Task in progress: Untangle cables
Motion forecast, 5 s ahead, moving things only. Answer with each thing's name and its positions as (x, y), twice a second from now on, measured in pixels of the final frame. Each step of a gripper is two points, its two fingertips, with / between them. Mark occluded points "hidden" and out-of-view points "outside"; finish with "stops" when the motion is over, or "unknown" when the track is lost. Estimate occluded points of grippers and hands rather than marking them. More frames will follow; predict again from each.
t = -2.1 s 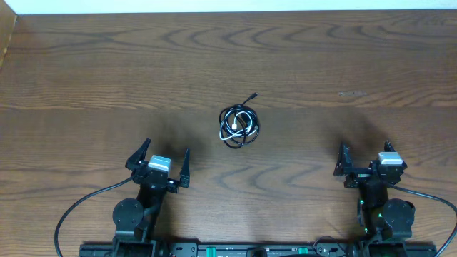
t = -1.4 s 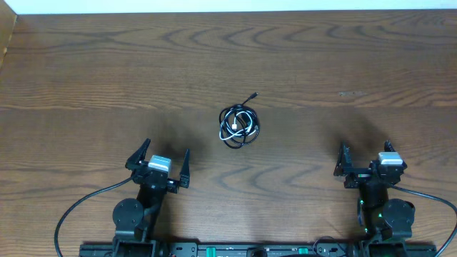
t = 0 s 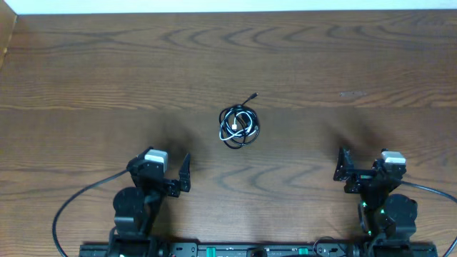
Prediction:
long black cable: (240, 124) (240, 124) (240, 124) (240, 124) (240, 124) (240, 124) (242, 125) (253, 129) (265, 136) (279, 146) (274, 148)
thin black cable: (239, 126) (239, 126) (239, 126) (239, 126) (239, 126) (239, 126) (241, 126) (253, 127) (265, 129) (280, 133) (281, 131)
white cable: (238, 126) (238, 126) (238, 126) (238, 126) (238, 126) (238, 126) (240, 125) (253, 124) (265, 126) (279, 132) (281, 130)
robot's left gripper: (153, 148)/(188, 155) (151, 142)/(187, 147) (158, 156)/(191, 153) (165, 141)/(197, 139) (172, 108)/(205, 109) (212, 113)/(235, 119) (219, 126)/(233, 130) (241, 129)/(242, 129) (261, 122)/(262, 122) (276, 122)/(277, 122) (239, 120)/(252, 121)
robot's right gripper: (343, 148)/(380, 149) (343, 143)/(381, 146) (342, 146)/(381, 150) (331, 137)/(368, 140) (332, 134)/(370, 137) (332, 135)/(370, 138) (332, 136)/(370, 139) (332, 132)/(369, 135) (306, 132)/(332, 132) (289, 126)/(307, 124) (301, 134)/(301, 134)

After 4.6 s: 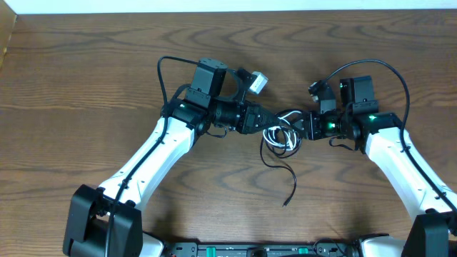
long black cable: (281, 148) (272, 148) (246, 135) (245, 137) (243, 138) (246, 134) (250, 132) (247, 134) (241, 137) (238, 136) (248, 120)
thin black cable: (283, 133) (280, 131) (269, 119) (270, 122) (270, 124) (271, 123) (276, 124) (272, 127) (263, 131) (265, 134) (298, 134)
white cable: (281, 133) (281, 129) (270, 119) (272, 120) (272, 120) (275, 120) (279, 122) (277, 125) (271, 129) (273, 134) (299, 137)
robot's left gripper: (278, 121)/(279, 122) (233, 119)/(247, 119) (244, 130)/(259, 131) (264, 128)/(278, 133) (265, 128)/(281, 136) (247, 117)/(264, 122) (257, 124)/(273, 130) (264, 127)/(280, 135) (272, 128)/(273, 128) (213, 118)/(214, 119) (188, 110)/(189, 110)
robot's right gripper: (292, 124)/(300, 123) (291, 134)/(291, 134) (274, 113)/(274, 113) (270, 112)/(270, 112) (269, 113)/(269, 113) (273, 111)/(273, 111) (272, 108)/(272, 108) (271, 107)/(271, 107) (271, 108)/(271, 108) (328, 136)/(328, 136) (330, 125)/(332, 125)

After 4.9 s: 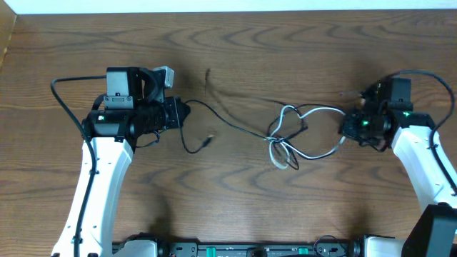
long black cable: (247, 122) (253, 111) (252, 106) (268, 112) (276, 113) (274, 106) (275, 107) (277, 108) (290, 103) (308, 93) (346, 76)
thin black cable: (301, 133) (288, 138) (272, 141) (269, 150) (264, 154) (264, 150) (265, 148) (266, 146) (273, 134) (278, 125) (278, 126)
white cable: (301, 136) (289, 141) (275, 143) (270, 152) (264, 156) (262, 154) (260, 152) (262, 149) (273, 135) (282, 124) (284, 123)
robot's left gripper: (187, 109)/(188, 108) (205, 97)/(206, 97) (223, 92)/(223, 93) (255, 99)/(256, 100) (246, 85)/(246, 86) (245, 67)/(245, 68) (245, 64)/(245, 65) (245, 78)/(248, 83) (236, 96)/(251, 101) (237, 113)/(254, 115) (221, 119)/(241, 120)
robot's right gripper: (342, 127)/(342, 127) (316, 123)/(331, 127) (284, 114)/(303, 109) (250, 124)/(266, 110) (252, 134)/(268, 120) (252, 131)/(257, 124) (245, 125)/(250, 117) (259, 113)/(259, 113) (265, 62)/(265, 62) (281, 26)/(281, 26) outside

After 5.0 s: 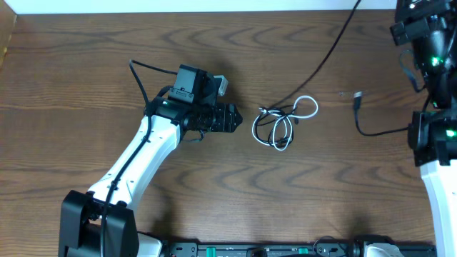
long black cable: (346, 70) (359, 134) (383, 137) (396, 135) (385, 132) (378, 134) (374, 116) (381, 117) (384, 120) stops
thin black cable: (278, 126) (278, 127) (283, 128) (294, 127) (293, 128) stops
white cable: (283, 123) (284, 130) (287, 134) (296, 131) stops
robot's left gripper: (221, 119)/(241, 120) (240, 131)/(260, 135) (241, 128)/(261, 133) (240, 132)/(260, 137) (241, 133)/(262, 138) (241, 133)/(262, 138) (241, 134)/(262, 139) (240, 134)/(262, 139) (238, 134)/(259, 139) (234, 133)/(256, 138) (234, 134)/(255, 139)
robot's right gripper: outside (433, 100)/(433, 100) outside outside (432, 134)/outside (434, 158)/outside (398, 142)/(426, 170) (429, 172)/outside (371, 109)/(396, 128) (302, 85)/(324, 93) (293, 98)/(306, 105)

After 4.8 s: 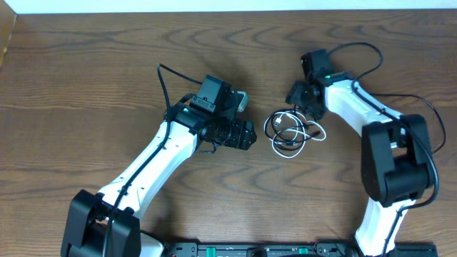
long black cable: (384, 120) (384, 120) (387, 111) (423, 130) stops
thin black cable: (291, 129) (291, 129) (291, 129) (291, 129) (291, 129) (291, 129) (290, 130) (254, 124) (215, 116) (207, 116) (213, 116)
white cable: (293, 132) (293, 132) (293, 132) (293, 132) (293, 132) (293, 132) (294, 132) (304, 127) (300, 114) (275, 100) (270, 97)
robot's left gripper: (234, 134)/(256, 139) (234, 134)/(255, 139) (233, 136)/(255, 140) (233, 136)/(255, 141) (233, 136)/(255, 140) (251, 112)/(277, 124) (272, 130)/(292, 141) (217, 119)/(218, 119) (168, 107)/(169, 107) (170, 113)/(171, 112) (199, 123)/(200, 123)
robot's right gripper: (292, 99)/(311, 109) (296, 103)/(296, 103) (330, 46)/(330, 46) (442, 104)/(451, 114) (338, 114)/(363, 123) (313, 131)/(325, 132) (319, 130)/(319, 130) (362, 131)/(362, 131) (418, 47)/(418, 47) outside (330, 87)/(342, 89)

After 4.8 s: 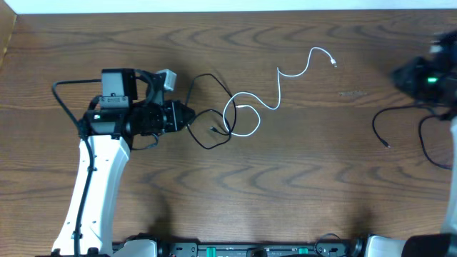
thin black cable: (212, 115) (214, 117) (216, 119) (230, 122) (236, 127) (212, 132) (205, 127) (211, 126) (244, 131) (268, 144) (287, 161)
white cable: (270, 97) (270, 97) (270, 98) (333, 95) (379, 105) (416, 115) (424, 113) (421, 133) (422, 141) stops
robot's left gripper: (191, 112)/(192, 112) (202, 129)/(203, 129) (202, 130)/(203, 130) (202, 130)/(203, 130) (199, 133)/(200, 133) (167, 137)/(169, 137) (183, 128)/(185, 128) (198, 127)/(200, 127) (247, 115)/(248, 115) (231, 131)/(247, 138) (202, 138)/(221, 144)
robot's right gripper: (395, 72)/(400, 75) (286, 97)/(299, 97) (276, 103)/(276, 103) (441, 27)/(441, 27) outside outside outside outside (382, 104)/(404, 118) (347, 114)/(370, 123) (309, 162)/(330, 168)

